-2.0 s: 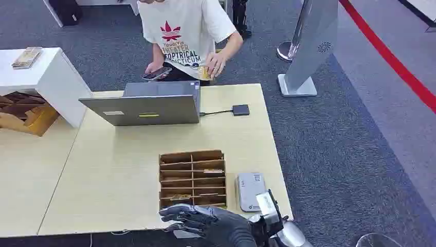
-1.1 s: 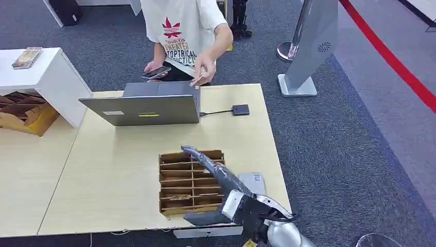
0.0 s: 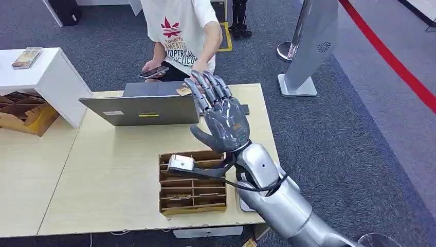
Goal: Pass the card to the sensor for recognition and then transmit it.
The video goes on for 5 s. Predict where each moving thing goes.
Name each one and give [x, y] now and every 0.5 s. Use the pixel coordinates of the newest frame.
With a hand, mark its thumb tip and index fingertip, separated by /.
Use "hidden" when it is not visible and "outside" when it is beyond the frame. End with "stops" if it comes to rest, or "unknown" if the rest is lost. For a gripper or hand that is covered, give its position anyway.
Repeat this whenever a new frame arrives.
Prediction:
gold card: [187, 91] [185, 93] [196, 103] [200, 98] [212, 93] [213, 95] [212, 91] [230, 118] [253, 152] [255, 173] [251, 184]
robot hand: [191, 128]/[185, 80] [199, 117]/[182, 74] [197, 112]/[177, 66] [202, 108]/[191, 80] [211, 100]/[202, 85] [212, 100]/[204, 87] [213, 92]/[218, 80] [232, 117]/[240, 107] [256, 150]/[263, 142] [258, 171]/[265, 163] [255, 183]/[262, 175]
human hand on the right: [189, 86]/[198, 90] [185, 88]/[196, 92] [196, 96]/[204, 99] [200, 89]/[207, 93] [210, 88]/[217, 95] [208, 96]/[213, 103] [204, 105]/[210, 108] [203, 107]/[209, 110] stops

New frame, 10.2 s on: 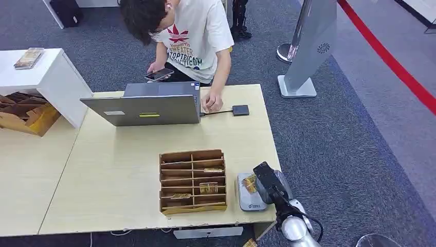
gold card: [254, 183] [254, 183] [255, 182] [259, 175] [265, 141] [234, 105] [215, 76] hidden hidden [217, 100] [217, 98]
robot hand: [258, 181]/[264, 173] [258, 180]/[264, 173] [258, 180]/[264, 172] [262, 174]/[268, 165] [269, 140]/[272, 131] [237, 104]/[241, 93] [216, 76]/[220, 63] [207, 84]/[213, 58] [186, 119]/[196, 73] [178, 159]/[191, 110] [196, 179]/[200, 143]
human hand on the right: [204, 108]/[208, 111] [204, 108]/[208, 111] [204, 108]/[208, 111] [204, 108]/[208, 111] [204, 108]/[208, 111] [205, 106]/[210, 109] [202, 83]/[209, 86] [202, 78]/[210, 81] [206, 91]/[214, 97] [209, 99]/[215, 106] [208, 100]/[215, 104]

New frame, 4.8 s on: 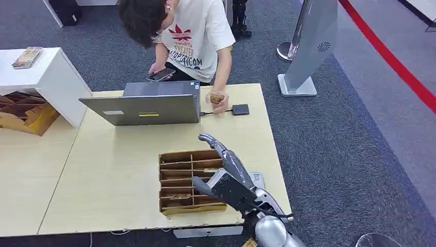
gold card: [213, 171] [213, 171] [213, 171] [213, 171] [213, 171] [213, 171] [213, 171] [213, 171] [214, 171] [215, 170] [227, 151]
robot hand: [193, 179]/[200, 137] [200, 180]/[202, 151] [205, 179]/[205, 166] [206, 179]/[205, 170] [207, 179]/[206, 168] [208, 181]/[207, 162] [211, 179]/[208, 164] [215, 176]/[213, 166] [217, 175]/[215, 170] [217, 172]/[215, 168] [233, 155]/[235, 149]

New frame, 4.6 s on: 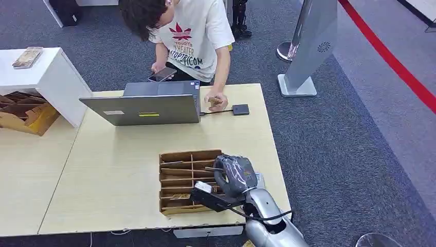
gold card: [215, 169] [230, 146] [245, 123] [266, 121] [266, 120] [234, 102] [191, 73] [195, 85] hidden [215, 105] [212, 105]
robot hand: [217, 172]/[215, 167] [236, 151]/[240, 144] [256, 129]/[265, 121] [278, 127]/[287, 116] [279, 127]/[287, 113] [246, 108]/[253, 95] [201, 78]/[203, 68] [200, 87]/[197, 74] [196, 102]/[189, 81] [150, 164]/[109, 132] [202, 165]/[154, 137]
human hand on the right: [206, 101]/[213, 104] [205, 101]/[214, 104] [205, 100]/[214, 104] [205, 100]/[213, 104] [204, 99]/[217, 104] [203, 91]/[216, 96] [201, 79]/[208, 84] [196, 76]/[203, 81] [211, 89]/[221, 94] [221, 101]/[227, 104] [221, 102]/[227, 104]

